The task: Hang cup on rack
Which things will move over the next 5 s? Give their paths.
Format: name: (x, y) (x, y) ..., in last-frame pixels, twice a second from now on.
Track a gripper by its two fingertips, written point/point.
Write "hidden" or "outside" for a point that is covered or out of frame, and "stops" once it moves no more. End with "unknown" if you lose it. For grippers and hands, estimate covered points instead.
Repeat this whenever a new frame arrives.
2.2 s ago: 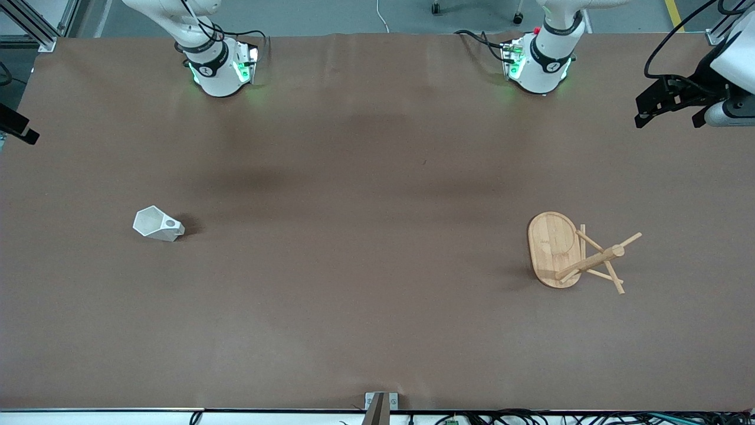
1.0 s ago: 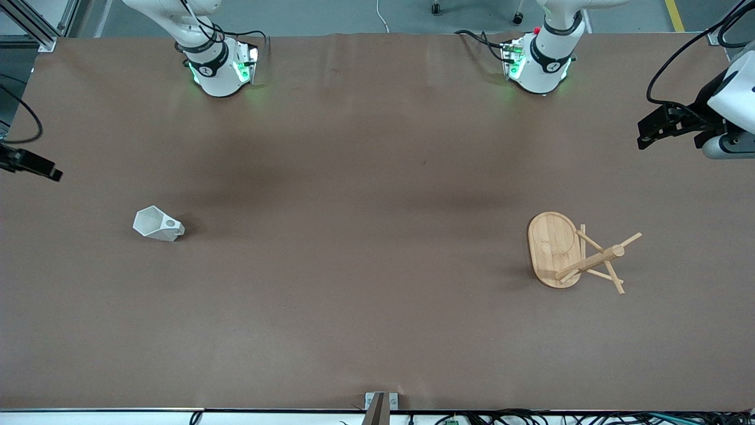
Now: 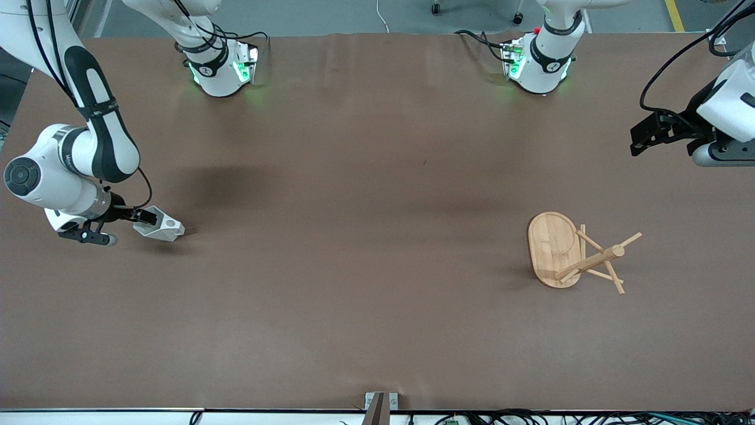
white faceted cup: (158, 223) (152, 221) (147, 219) (145, 215) (172, 197) (223, 178) (246, 163) (269, 147) (291, 132) stops
robot's left gripper: (635, 152)/(687, 151) (627, 153)/(679, 154) (593, 147)/(644, 153) (500, 124)/(547, 141) (403, 101)/(440, 131) (348, 98)/(373, 137) (312, 98)/(332, 138) (300, 102)/(318, 142) (299, 109)/(316, 147) (300, 112)/(313, 146) (302, 118)/(314, 148)
robot's right gripper: (122, 215)/(151, 221) (138, 219)/(151, 221) (144, 221)/(147, 221) (120, 213)/(123, 213) (162, 193)/(164, 193) (220, 177)/(221, 176) (263, 155)/(263, 155) (284, 140)/(284, 140) (297, 131)/(296, 131) stops

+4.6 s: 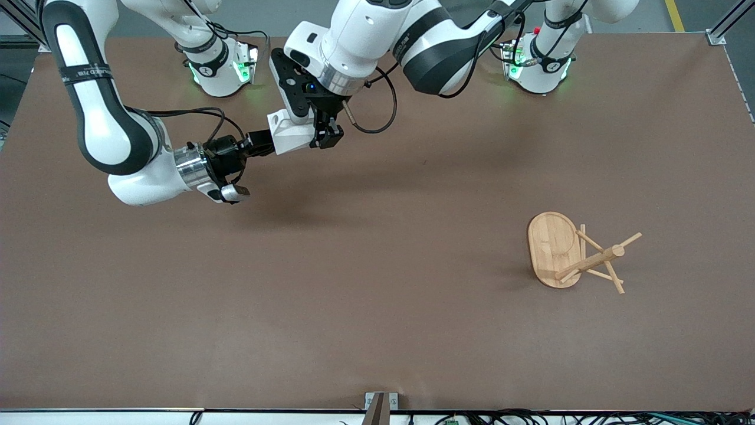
white faceted cup: (294, 130) (296, 134) (342, 161) (389, 188) (438, 213) (500, 225) (540, 229) (552, 226) (559, 228) (568, 230) (572, 233)
robot's left gripper: (300, 114)/(313, 145) (303, 120)/(315, 150) (311, 130)/(324, 159) (354, 150)/(378, 174) (429, 193)/(462, 206) (491, 215)/(522, 220) (532, 213)/(561, 218) (537, 209)/(566, 214) (546, 211)/(574, 217) (556, 214)/(584, 220) (560, 217)/(588, 223)
robot's right gripper: (300, 131)/(300, 130) (300, 130)/(298, 126) (245, 153)/(248, 145) (148, 183)/(169, 180) (72, 179)/(110, 180) outside/(36, 154) outside/(33, 147) outside/(30, 145) outside/(23, 144) stops

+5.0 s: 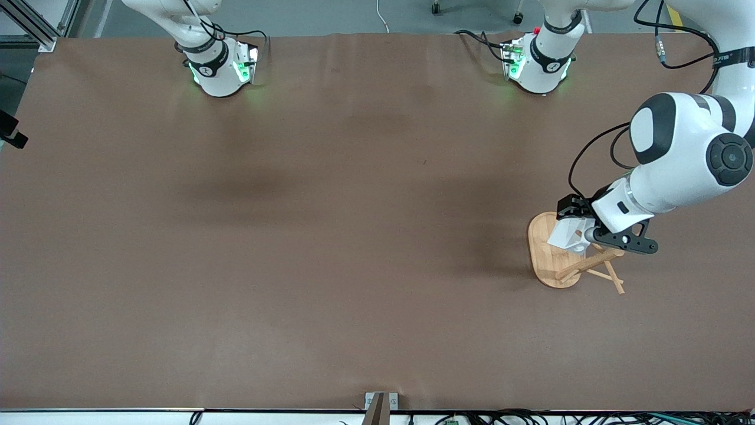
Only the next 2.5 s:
white faceted cup: (572, 233) (573, 237) (577, 245) (577, 250) stops
robot's left gripper: (560, 217)/(588, 224) (562, 221)/(590, 227) (563, 221)/(596, 228) (572, 222)/(609, 229) (608, 207)/(652, 209) (656, 174)/(707, 174)

